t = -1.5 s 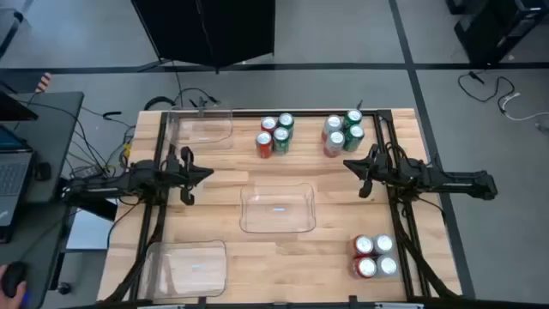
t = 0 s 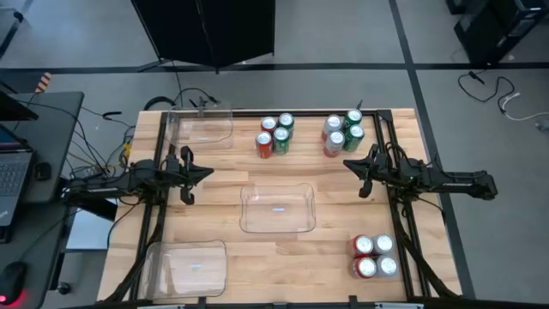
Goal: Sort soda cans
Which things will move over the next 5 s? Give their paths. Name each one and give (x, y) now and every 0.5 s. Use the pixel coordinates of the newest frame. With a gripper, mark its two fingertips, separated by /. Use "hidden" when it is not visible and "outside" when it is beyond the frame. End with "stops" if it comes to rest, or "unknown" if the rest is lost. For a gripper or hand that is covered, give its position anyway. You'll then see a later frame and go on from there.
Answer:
robot's right gripper: (343, 163)/(343, 162) (347, 155)/(347, 155) (357, 153)/(357, 153) (338, 163)/(337, 161) (333, 167)/(333, 162) (339, 215)/(338, 200) (351, 250)/(351, 234) (362, 253)/(365, 237) (360, 257)/(364, 238) (354, 245)/(360, 225) (360, 224)/(368, 207)

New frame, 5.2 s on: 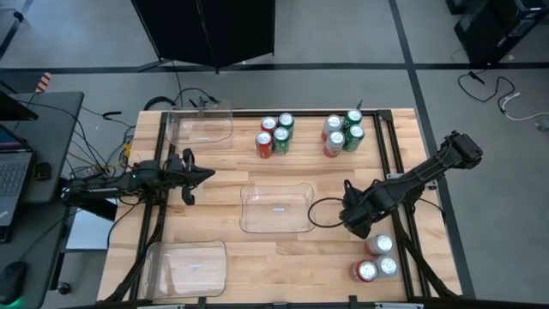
robot's right gripper: (363, 216)/(367, 208) (364, 208)/(364, 208) (364, 208)/(364, 207) (371, 215)/(368, 198) (370, 218)/(363, 200) (363, 216)/(358, 201) (332, 195)/(334, 180) (295, 180)/(302, 165) (291, 192)/(296, 179) (295, 189)/(302, 177) (300, 187)/(306, 176)

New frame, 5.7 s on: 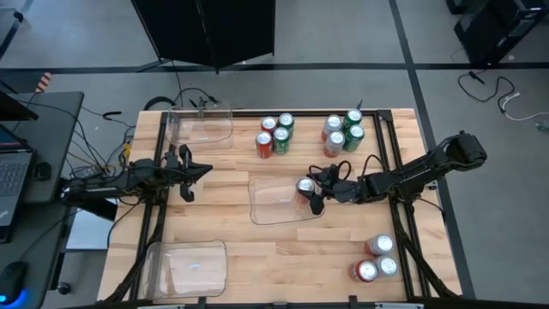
robot's right gripper: (298, 190)/(307, 177) (298, 189)/(307, 174) (300, 187)/(306, 175) (301, 183)/(306, 171) (302, 185)/(308, 169) (313, 198)/(315, 179) (345, 245)/(347, 228) (366, 276)/(367, 257) (370, 282)/(369, 258) (366, 281)/(366, 259) (342, 251)/(343, 234)

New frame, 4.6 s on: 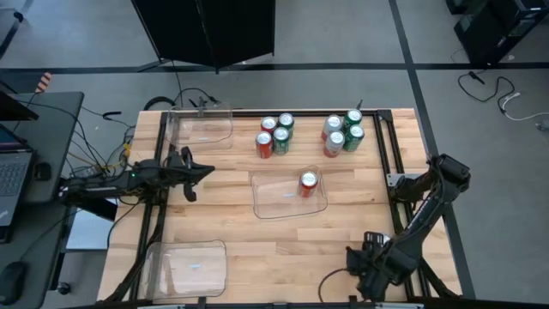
robot's left gripper: (215, 169)/(215, 169) (219, 170)/(219, 170) (220, 171)/(220, 171) (220, 174)/(220, 174) (221, 175)/(221, 175) (221, 176)/(221, 176) (221, 176)/(221, 176) (223, 174)/(223, 174) (235, 160)/(235, 160) (253, 146)/(253, 146) (257, 136)/(260, 144)
robot's right gripper: (364, 276)/(364, 258) (332, 242)/(334, 224) (312, 205)/(315, 189) (309, 207)/(312, 192) (307, 207)/(311, 192) (312, 207)/(317, 187) (297, 201)/(302, 181) (274, 183)/(274, 182) (276, 176)/(276, 176) (290, 171)/(290, 171) (291, 171)/(291, 171)

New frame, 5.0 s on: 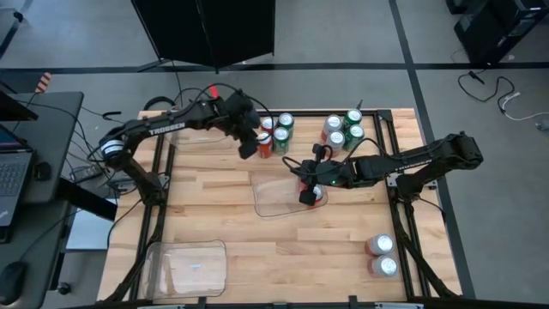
red soda can: (264, 145) (264, 145) (266, 145) (270, 145) (273, 144) (274, 144) (274, 144) (274, 144) (270, 145) (268, 147) (259, 156)
robot's right gripper: (291, 171)/(291, 171) (291, 171)/(291, 171) (291, 171)/(291, 171) (291, 171)/(291, 171) (291, 171)/(291, 171) (287, 159)/(288, 158) (281, 136)/(281, 136) (281, 139)/(281, 139) (276, 135)/(276, 135) (273, 138)/(273, 138) (270, 147)/(270, 147)

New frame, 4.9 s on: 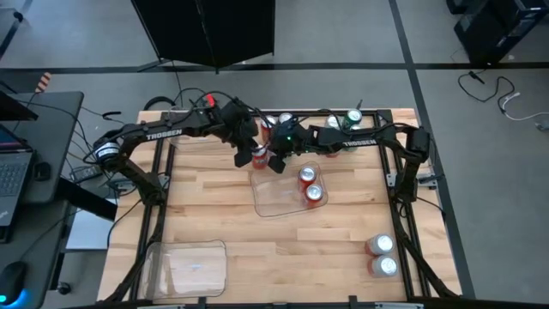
green soda can: (287, 146) (290, 160) stops
robot's right gripper: (268, 148)/(268, 148) (277, 141)/(277, 141) (281, 137)/(281, 137) (281, 140)/(281, 140) (281, 140)/(281, 140) (283, 148)/(283, 148) (278, 152)/(279, 150) (278, 149)/(279, 148) (278, 142)/(278, 142) (270, 152)/(270, 151) (269, 155)/(269, 154)

